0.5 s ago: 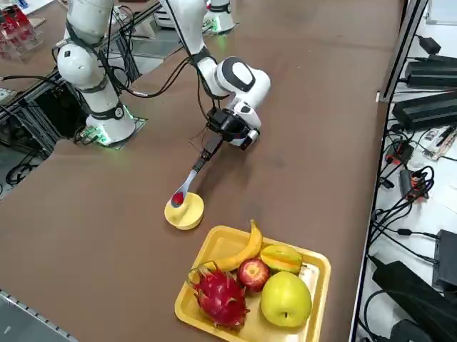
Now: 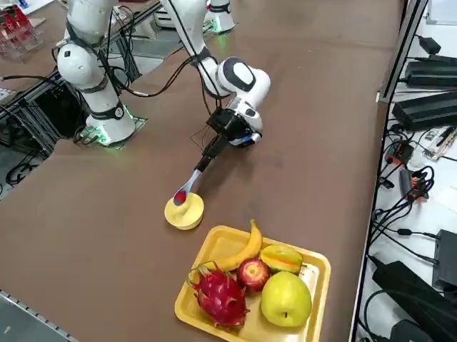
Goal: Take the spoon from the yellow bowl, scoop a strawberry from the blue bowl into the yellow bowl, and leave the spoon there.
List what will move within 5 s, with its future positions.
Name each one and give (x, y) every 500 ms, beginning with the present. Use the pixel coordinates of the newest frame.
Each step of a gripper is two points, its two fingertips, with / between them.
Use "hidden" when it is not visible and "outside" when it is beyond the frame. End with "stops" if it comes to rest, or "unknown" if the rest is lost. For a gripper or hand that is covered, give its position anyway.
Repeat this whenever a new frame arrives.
light blue spoon: (186, 189) (187, 191) (188, 193) (187, 194) (186, 195) (185, 195) (182, 193) (182, 195) (185, 200) (187, 205) (187, 205)
red strawberry: (181, 197) (181, 199) (182, 201) (186, 204) (191, 207) (194, 208) stops
gripper: (199, 170)/(198, 170) (201, 174)/(200, 174) (203, 177)/(201, 177) (204, 179)/(202, 178) (203, 179)/(201, 179) (203, 179)/(201, 178) (198, 177)/(197, 176) (197, 178)/(196, 178) (201, 183)/(199, 183) (212, 176)/(208, 179) (225, 157)/(224, 158)

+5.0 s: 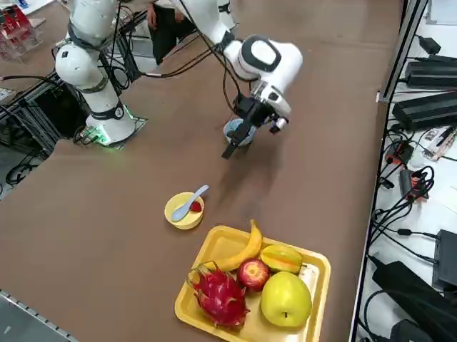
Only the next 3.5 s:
gripper: (225, 157)/(224, 158) (226, 129)/(231, 127) (218, 105)/(230, 97) (203, 83)/(219, 68) (198, 69)/(215, 53) (204, 51)/(221, 34) (198, 45)/(216, 28) (197, 47)/(214, 30)

